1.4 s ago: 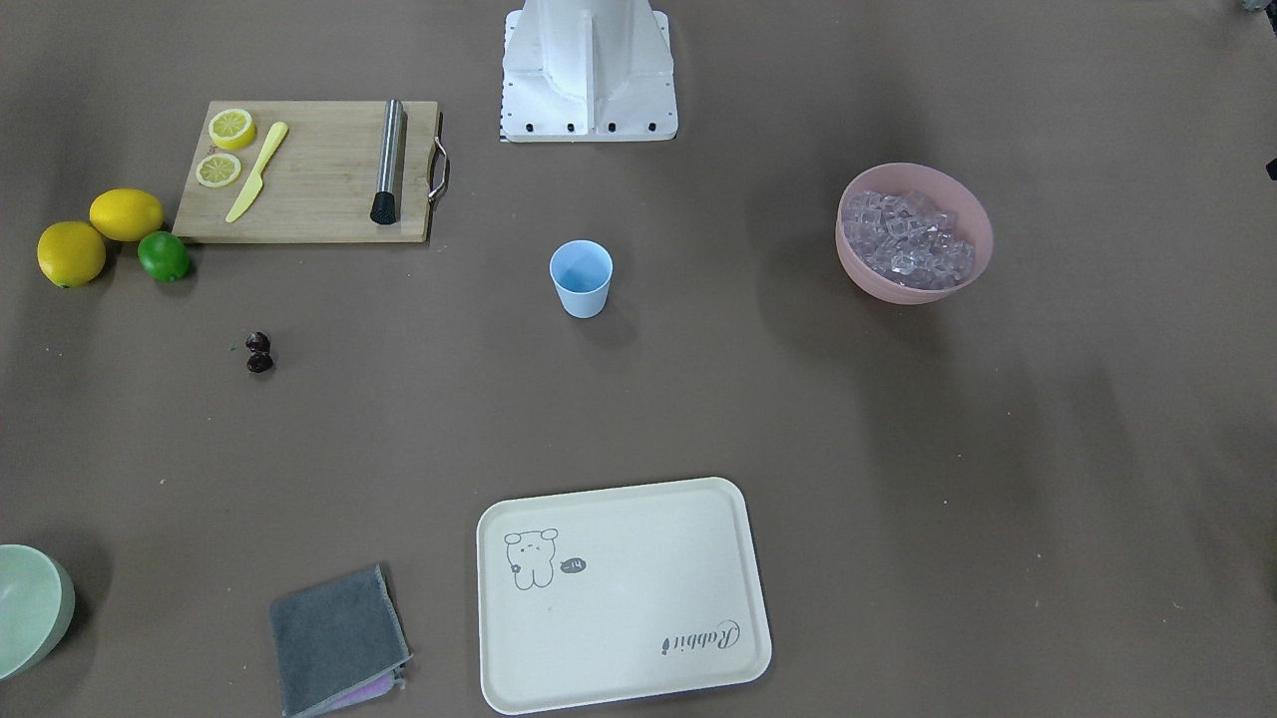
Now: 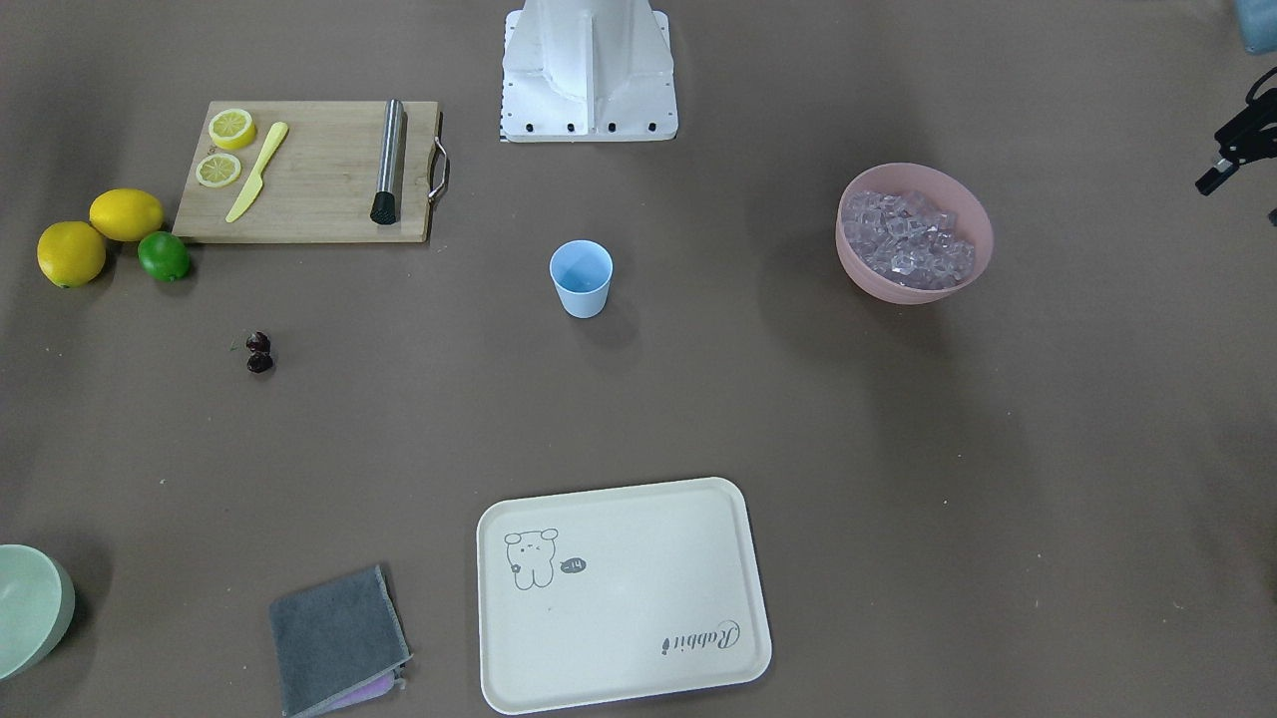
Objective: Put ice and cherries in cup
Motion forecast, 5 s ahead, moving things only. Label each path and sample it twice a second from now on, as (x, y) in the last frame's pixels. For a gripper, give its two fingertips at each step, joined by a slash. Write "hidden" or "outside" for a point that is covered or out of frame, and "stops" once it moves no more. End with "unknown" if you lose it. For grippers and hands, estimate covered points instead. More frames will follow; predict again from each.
robot's left gripper: outside/(1209, 194) (1168, 235)/(1105, 213) (1079, 245)/(1008, 234) (993, 222)/(922, 219) (934, 204)/(869, 204) (918, 199)/(857, 205) (921, 197)/(862, 203) (903, 194)/(845, 198) (900, 196)/(842, 199) (901, 207)/(842, 208) (895, 218)/(835, 219)

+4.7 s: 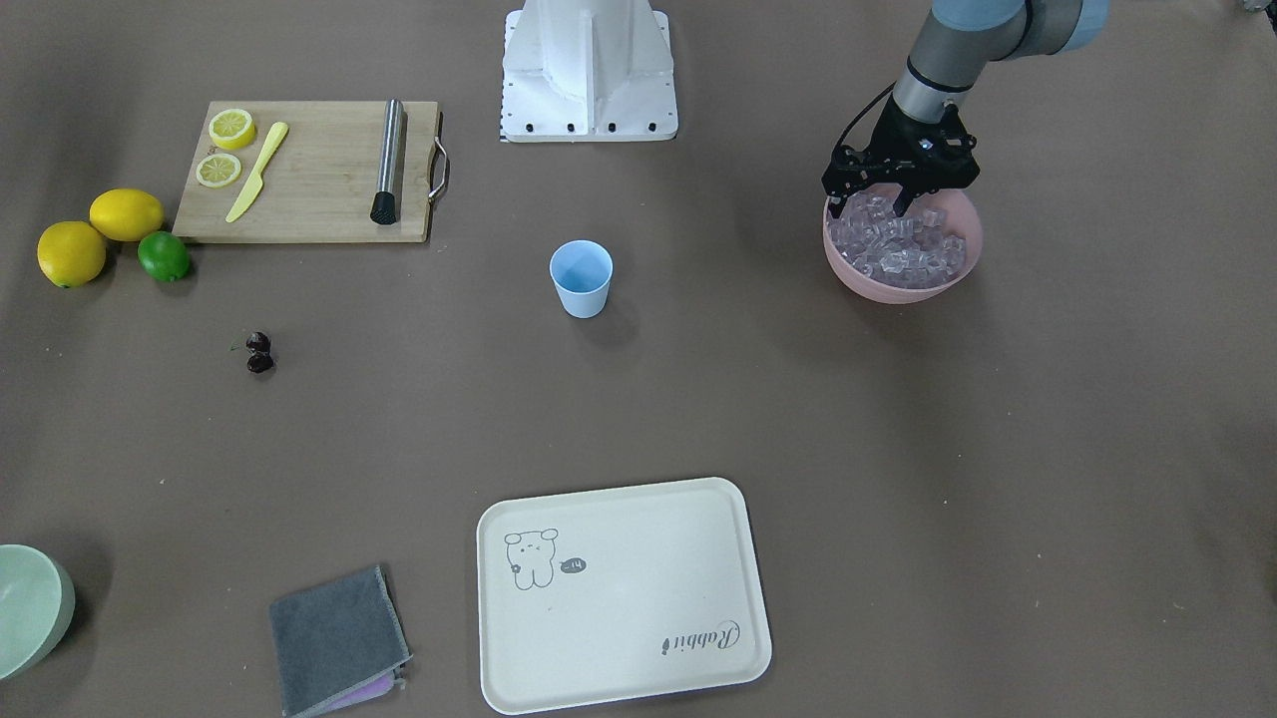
robot's left gripper: (895, 214)/(836, 215) (894, 219)/(837, 220) (885, 224)/(845, 223) (882, 224)/(850, 224) (882, 226)/(862, 225) (885, 229)/(880, 229) (888, 230)/(885, 229) (906, 259)/(854, 256) (913, 258)/(854, 254) (922, 234)/(857, 230) (955, 254)/(888, 252)

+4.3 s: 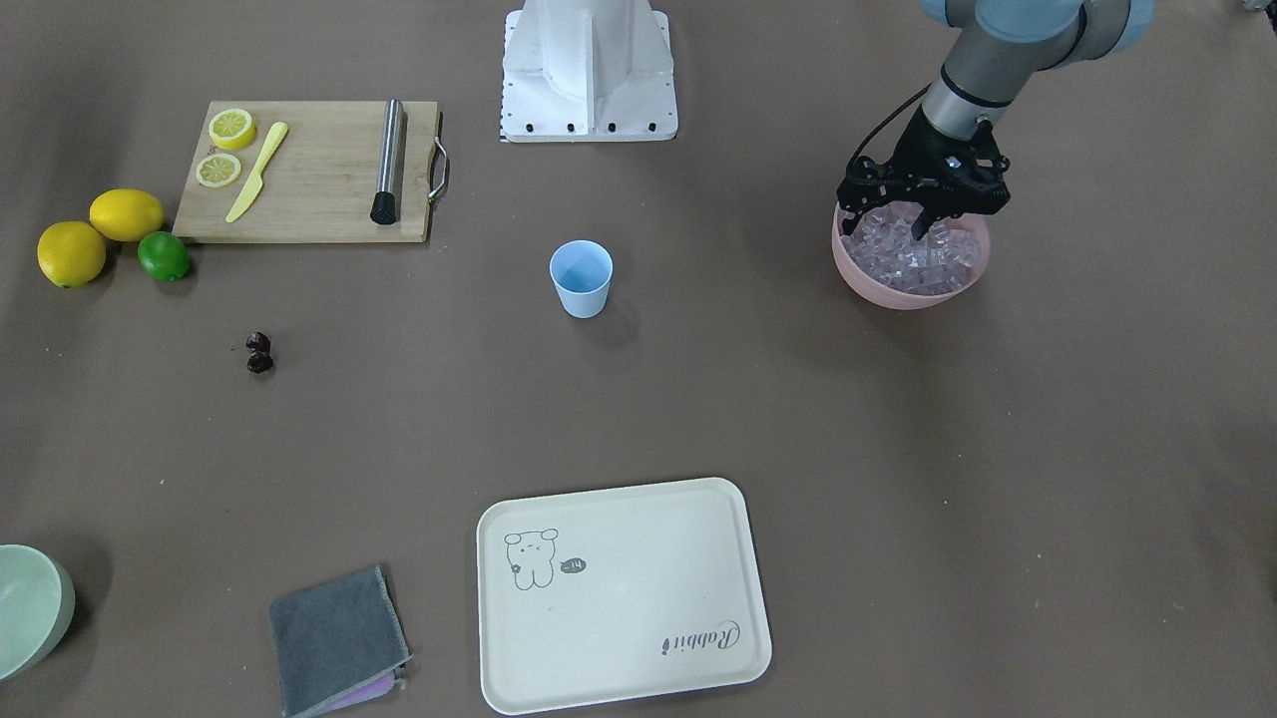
clear ice cube: (920, 255) (920, 255) (920, 255) (920, 255) (920, 255) (919, 255) (918, 255) (918, 253) (913, 245) (888, 230) (818, 226)
robot's left gripper: (912, 239)/(849, 233) (949, 246)/(883, 244) (958, 260)/(891, 256) (958, 262)/(891, 257) (959, 263)/(892, 259) (947, 262)/(888, 258) (936, 263)/(893, 260) (924, 263)/(904, 262) (924, 254)/(905, 252) (921, 236)/(901, 232) (810, 235)/(790, 232)

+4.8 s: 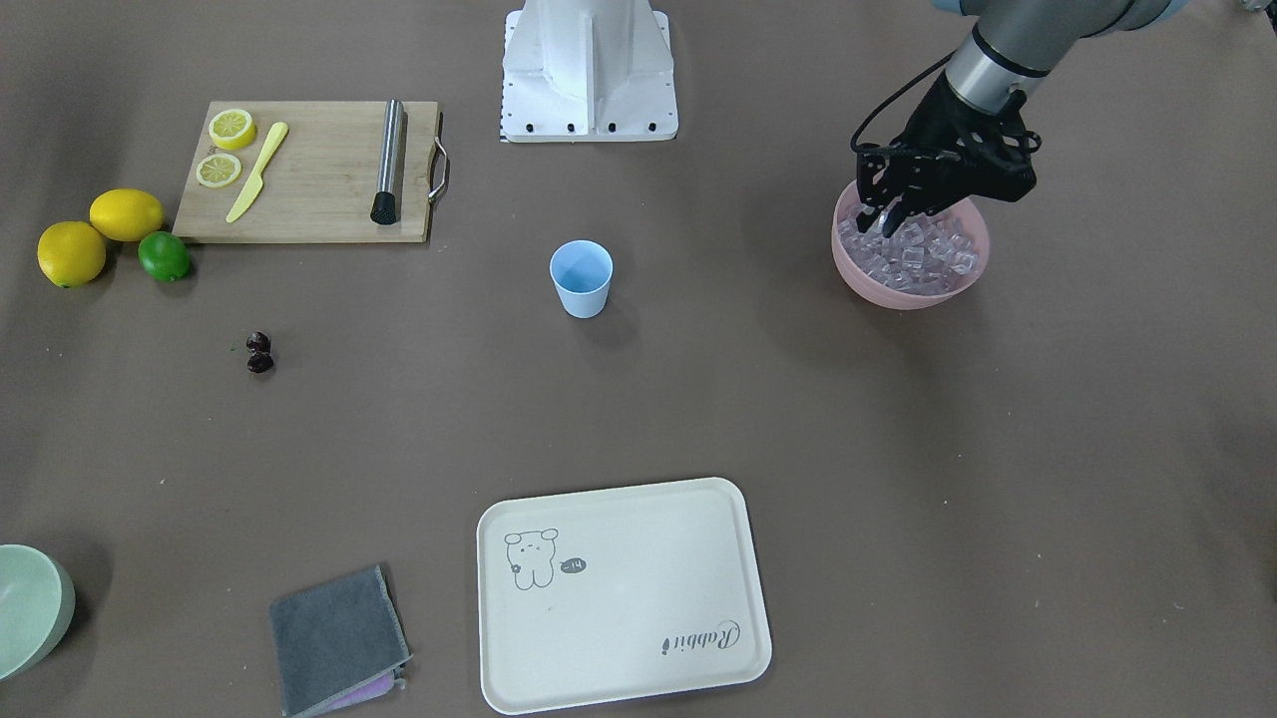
clear ice cube: (876, 223) (760, 229) (644, 234) (596, 237) (583, 263) hidden hidden hidden hidden hidden hidden
robot's left gripper: (883, 233)/(862, 229) (736, 237)/(715, 235) (640, 244)/(619, 244) (598, 245)/(578, 246) (594, 248)/(574, 248) (618, 244)/(560, 243) (709, 220)/(637, 215) (851, 206)/(778, 199) (887, 235)/(817, 218) (915, 288)/(848, 257) (923, 292)/(865, 260)

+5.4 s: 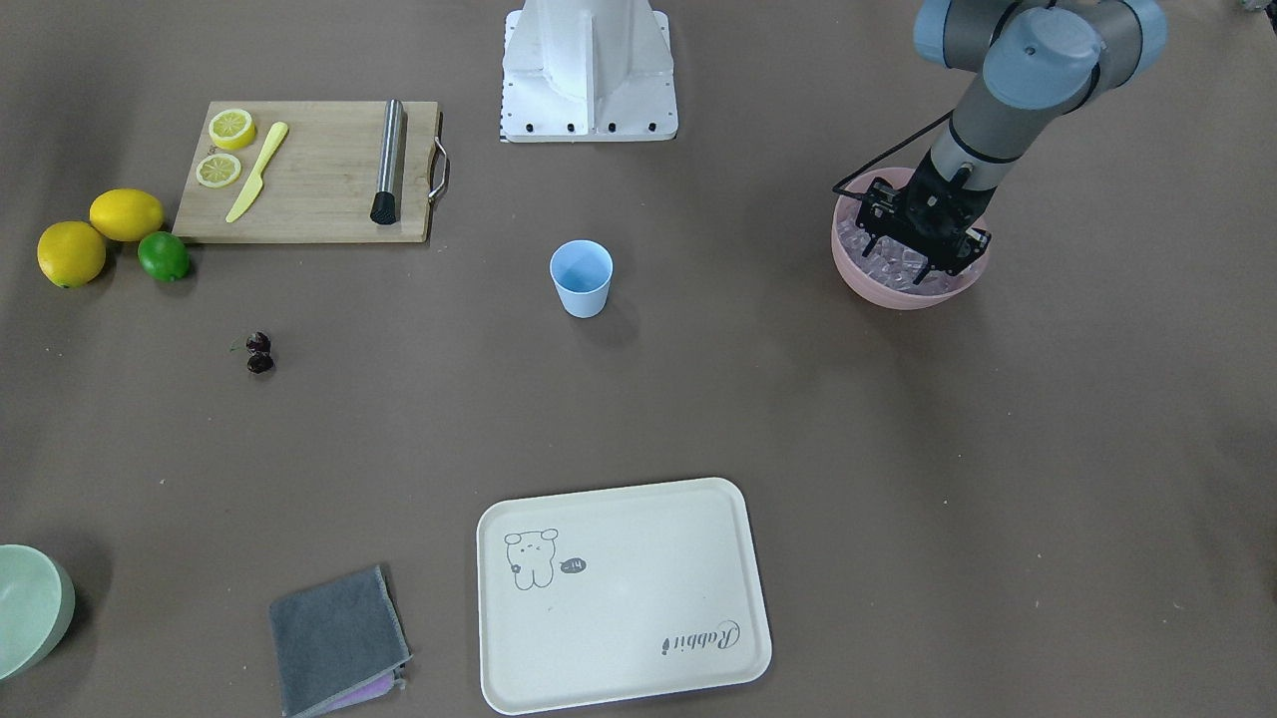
clear ice cube: (892, 269) (890, 270) (889, 271) (887, 269) (886, 265) (884, 261) (775, 249) (682, 248) (606, 252) (591, 267) (579, 279)
robot's left gripper: (915, 279)/(868, 254) (905, 279)/(867, 259) (902, 282)/(864, 263) (893, 285)/(859, 268) (886, 281)/(868, 272) (893, 265)/(874, 255) (798, 248)/(779, 242) (660, 248)/(641, 246) (612, 248)/(593, 247) (593, 240)/(566, 239) (665, 240)/(596, 232)

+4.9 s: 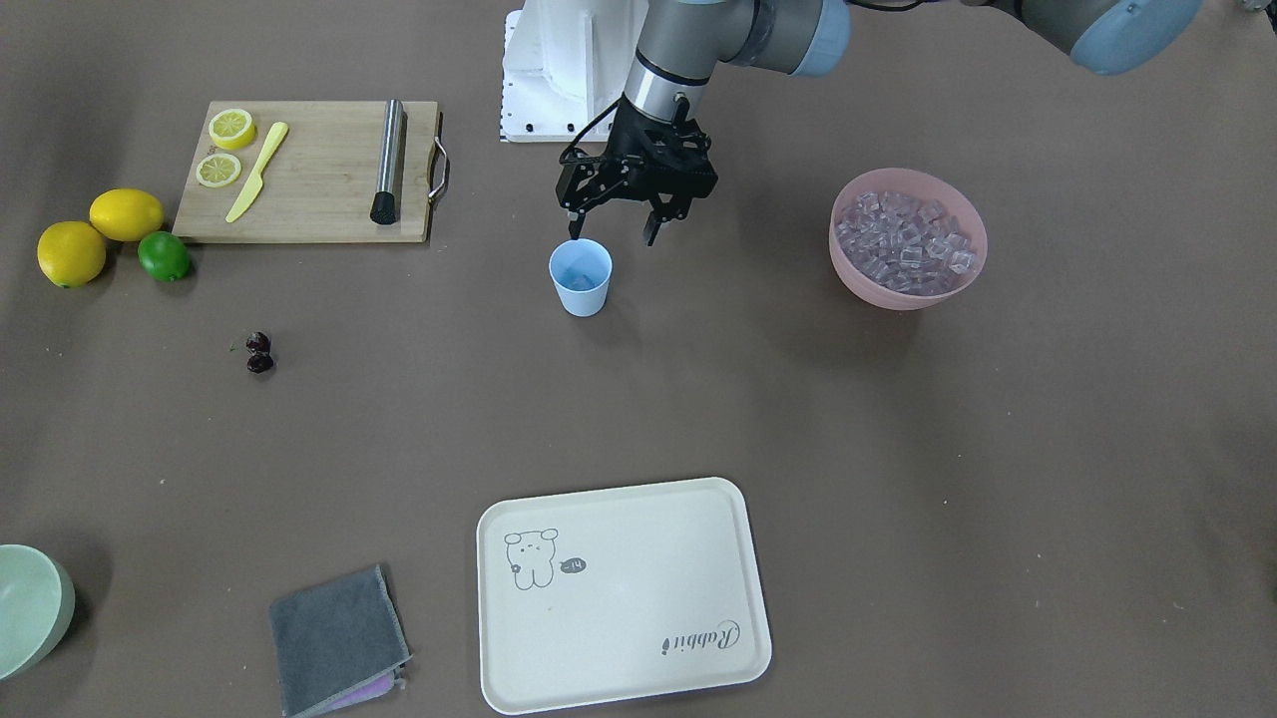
clear ice cube: (888, 221) (888, 221) (888, 221) (888, 221) (888, 221) (887, 223) (887, 224) (886, 225) (891, 229) (874, 233) (815, 237)
robot's left gripper: (640, 244)/(577, 238) (765, 207)/(694, 197) (885, 187)/(814, 175) (927, 201)/(860, 186) (918, 218)/(853, 207) (920, 222)/(856, 210) (917, 227)/(859, 215) (895, 229)/(873, 225) (895, 228)/(879, 224) (899, 233)/(882, 228) (864, 236)/(847, 230)

